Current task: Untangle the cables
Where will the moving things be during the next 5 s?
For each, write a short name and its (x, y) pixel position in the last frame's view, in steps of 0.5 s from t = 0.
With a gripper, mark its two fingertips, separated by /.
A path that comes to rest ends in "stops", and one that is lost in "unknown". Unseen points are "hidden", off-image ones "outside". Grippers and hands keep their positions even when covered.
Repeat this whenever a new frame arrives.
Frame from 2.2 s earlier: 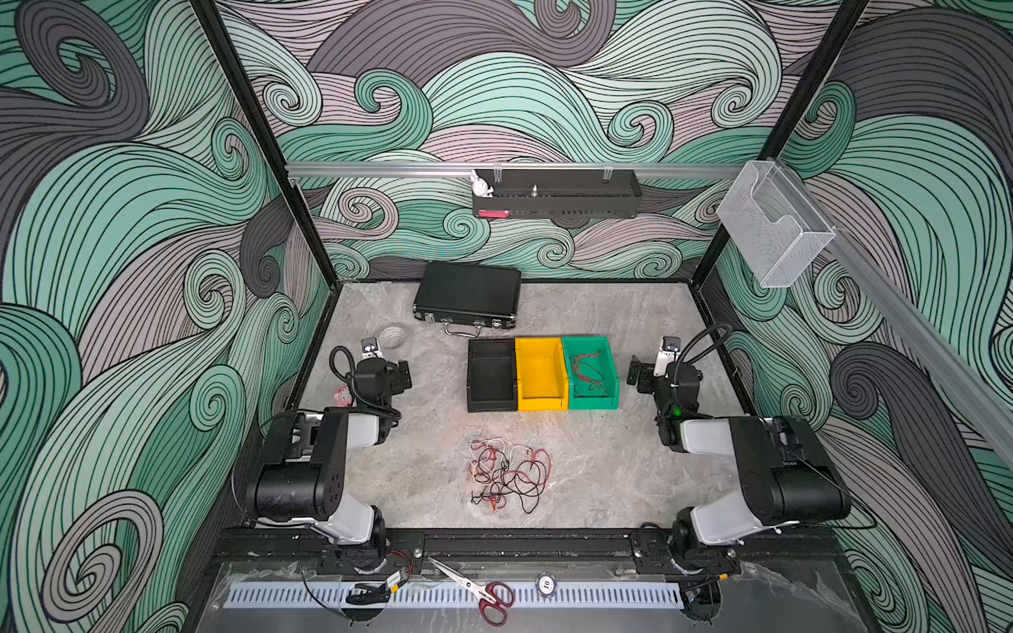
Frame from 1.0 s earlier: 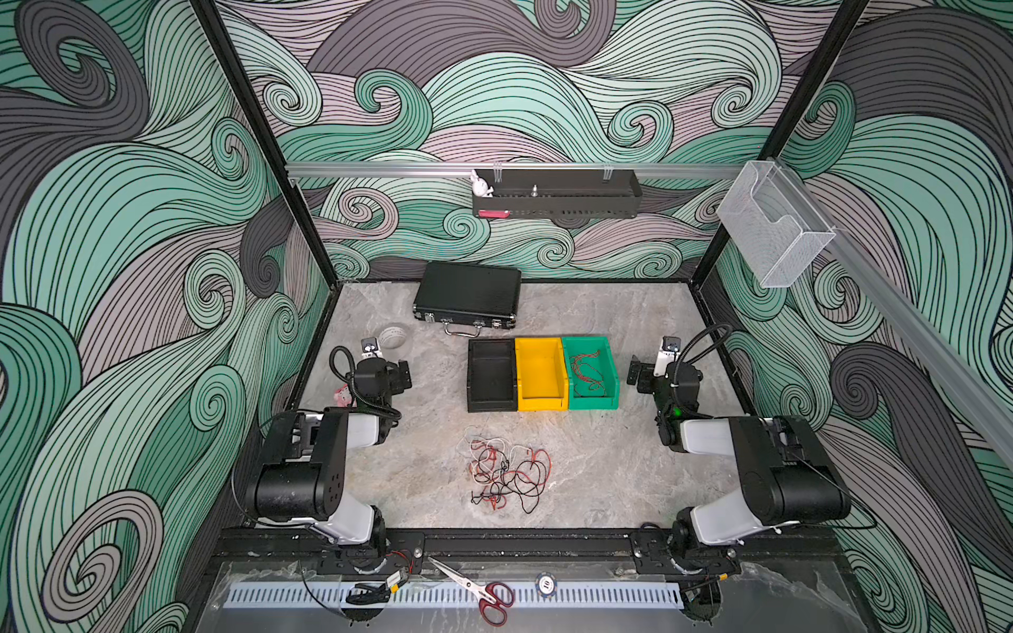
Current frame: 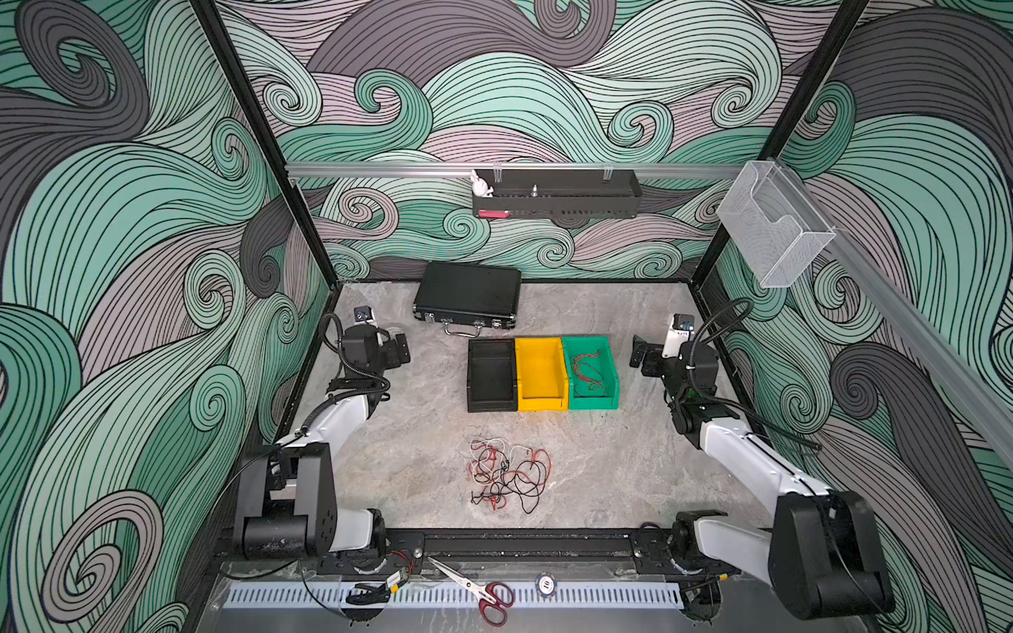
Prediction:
red cable: (518, 473) (518, 473) (518, 473) (518, 473) (518, 473) (518, 473) (518, 470) (525, 459) (534, 446) stops
black cable: (511, 478) (511, 478) (511, 478) (511, 478) (511, 478) (511, 478) (510, 479) (513, 475) (522, 463) stops
robot's left gripper: (363, 344)/(401, 337) (417, 325)/(453, 324) (446, 338)/(479, 334) (458, 347)/(490, 341) (465, 354)/(496, 348) (465, 357)/(497, 351) (469, 354)/(500, 349) (482, 374)/(512, 371) (481, 418)/(513, 415) (480, 442)/(507, 438) (497, 446)/(506, 444)
robot's right gripper: (635, 337)/(675, 341) (625, 345)/(663, 345) (594, 368)/(626, 368) (555, 418)/(581, 411) (547, 448)/(564, 444) (541, 456)/(551, 454) (543, 450)/(544, 450) (546, 430)/(547, 430) (565, 415)/(565, 415) stops

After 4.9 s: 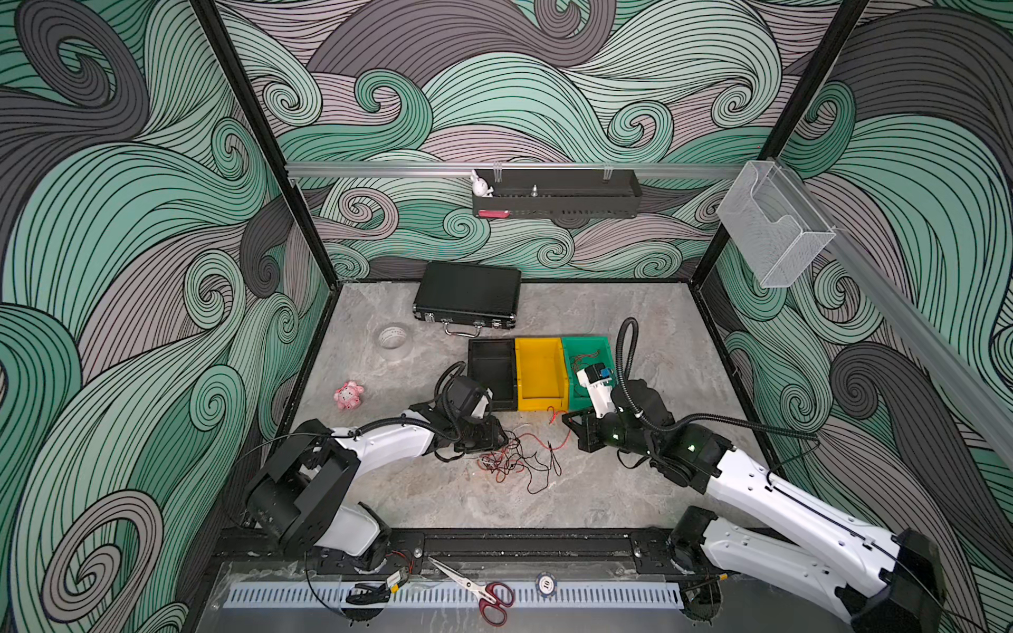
red cable: (537, 443) (549, 438) (581, 430) (613, 422) (623, 414) (573, 423) (546, 440) stops
black cable: (526, 459) (529, 453) (544, 441) (563, 430) (563, 427) (529, 439) (513, 457) stops
red cable: (495, 462) (491, 459) (483, 459) (475, 460) stops
robot's left gripper: (494, 444)/(508, 442) (499, 445)/(501, 444) (493, 443)/(496, 443) (487, 445)/(489, 444) (477, 446)/(480, 445) (481, 439)/(500, 436) (484, 439)/(504, 437) (497, 444)/(513, 443) (500, 449)/(515, 449) (495, 451)/(512, 452) (482, 441)/(498, 440)
robot's right gripper: (564, 418)/(564, 418) (583, 414)/(583, 413) (622, 411)/(622, 411) (664, 405)/(665, 405) (681, 404)/(682, 404) (611, 406)/(611, 406) (574, 420)/(574, 420) (562, 423)/(562, 423) (561, 419)/(561, 418) (568, 411)/(569, 411) (571, 413)/(572, 413)

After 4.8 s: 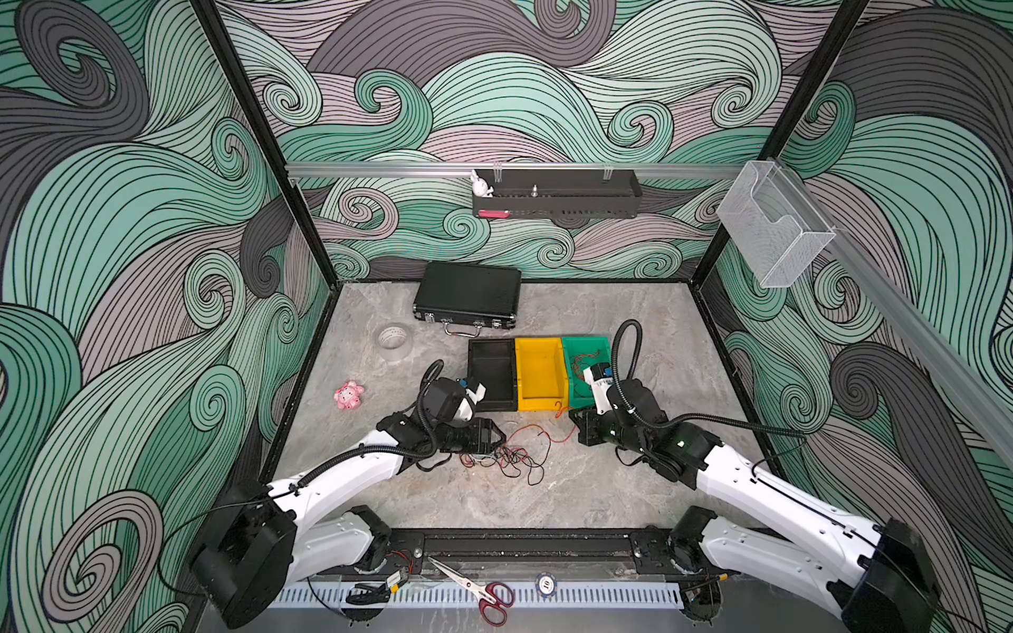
red cable: (540, 438) (540, 437) (539, 437) (545, 434) (568, 426) (590, 418) (582, 413) (572, 411) stops
red cable: (475, 459) (475, 459) (474, 459) (471, 458) (460, 455) (446, 453) (445, 453) (445, 453) hidden hidden hidden
robot's left gripper: (487, 439)/(505, 439) (479, 448)/(496, 446) (490, 447)/(496, 446) (491, 446)/(492, 446) (480, 444)/(480, 444) (468, 445)/(469, 444) (463, 448)/(463, 447) (472, 436)/(489, 434) (502, 434)/(520, 441) (508, 437)/(526, 446) (512, 443)/(525, 450)
robot's right gripper: (571, 414)/(571, 413) (571, 413)/(572, 413) (568, 414)/(568, 414) (574, 413)/(574, 413) (617, 403)/(618, 404) (646, 395)/(647, 395) (649, 394)/(650, 394) (619, 396)/(620, 396) (613, 395)/(613, 395) stops

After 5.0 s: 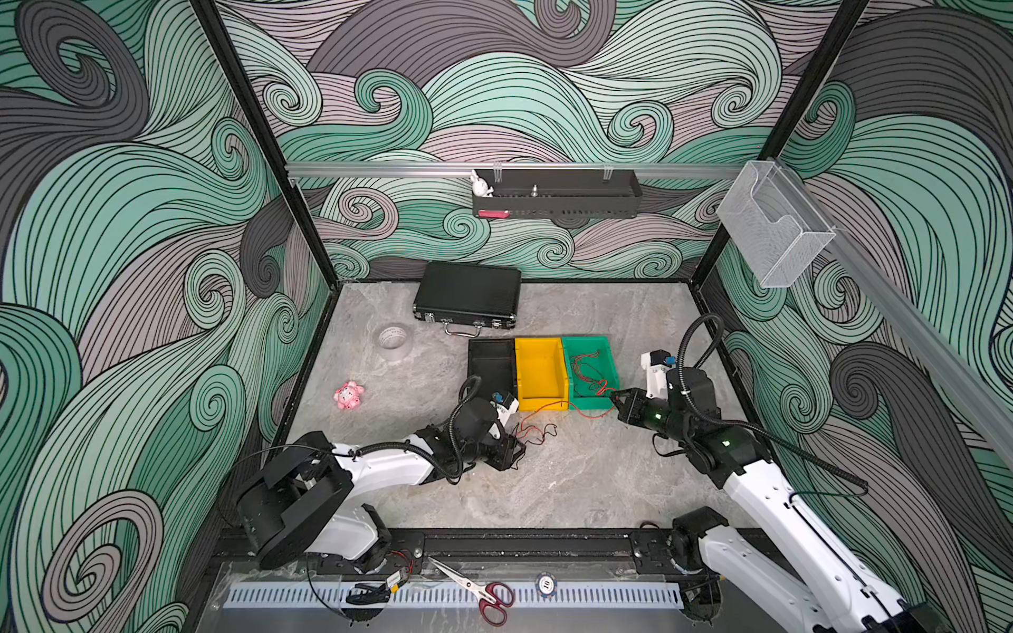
black cable: (510, 443) (510, 444) (507, 445) (499, 444) (483, 440) (473, 434) (477, 437) (480, 447) stops
robot's left gripper: (511, 442)/(525, 449) (518, 451)/(520, 452) (509, 443)/(509, 444) (490, 439)/(491, 439) (469, 433)/(470, 433) (457, 436)/(458, 436) (456, 436)/(462, 436) (460, 437)/(480, 436) (467, 431)/(489, 433) (472, 439)/(492, 439) (474, 437)/(496, 434)
robot's right gripper: (611, 395)/(612, 396) (610, 393)/(611, 393) (622, 396)/(623, 396) (631, 399)/(631, 399) (647, 401)/(647, 401) (665, 404)/(666, 405) (659, 403)/(659, 403) (615, 402)/(615, 402) stops

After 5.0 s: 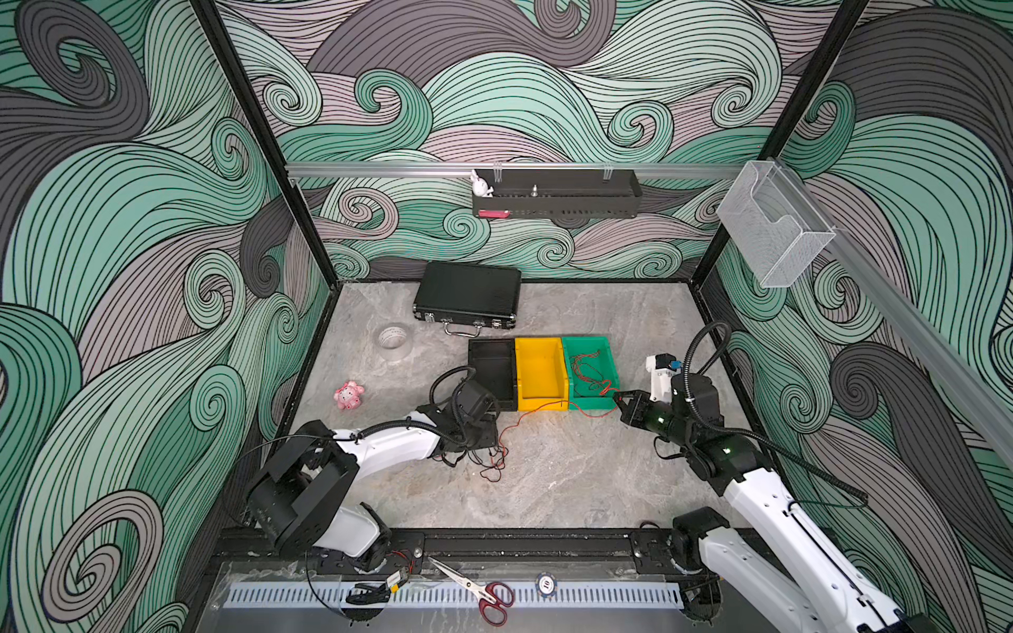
red cable: (556, 415) (557, 415) (557, 415) (569, 415) (582, 418) (592, 418) (586, 414) (569, 428) (560, 434) (564, 394) (587, 357)
black cable: (478, 453) (478, 454) (478, 454) (465, 448) (461, 445) (453, 443) (456, 448) stops
red cable: (442, 451) (440, 451) (440, 451) (437, 454) (426, 457) (416, 459) stops
white cable: (469, 454) (469, 454) (469, 454) (465, 453) (449, 454) stops
robot's left gripper: (473, 437)/(496, 433) (476, 434)/(496, 430) (484, 433)/(484, 432) (464, 430)/(465, 430) (442, 431)/(443, 430) (423, 430)/(423, 430) (432, 432)/(432, 432) (443, 435)/(459, 429) (447, 432)/(466, 424) stops
robot's right gripper: (615, 395)/(615, 396) (614, 397)/(614, 397) (618, 398)/(618, 398) (640, 401)/(640, 401) (664, 408)/(664, 408) (673, 410)/(674, 410) (662, 406)/(662, 406) (619, 408)/(619, 408) (606, 408)/(606, 408) (609, 377)/(610, 377) (660, 311)/(661, 311)

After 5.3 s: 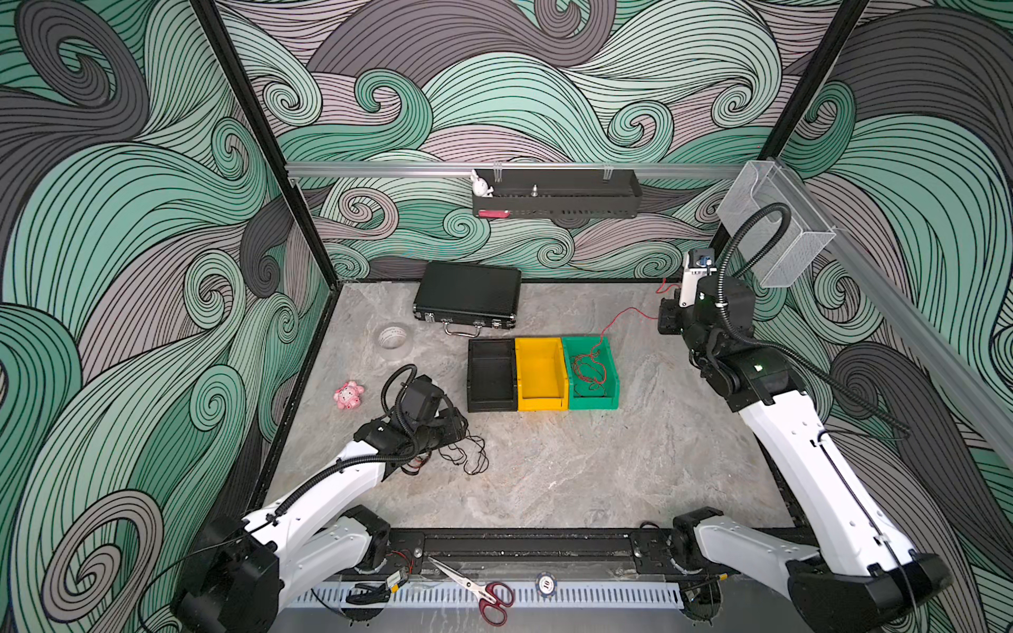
red cable: (614, 335) (604, 346) (594, 356) (590, 370) (590, 376) (589, 378) (589, 377) stops
robot's right gripper: (679, 292)/(679, 292) (658, 293)/(659, 293) (631, 309)/(632, 309) (617, 337)/(617, 337) (606, 357)/(606, 357) (597, 368)/(597, 368) (596, 362)/(603, 361) (597, 358)/(606, 356) (596, 356)/(610, 354) (607, 348)/(620, 348) (606, 347)/(608, 348)

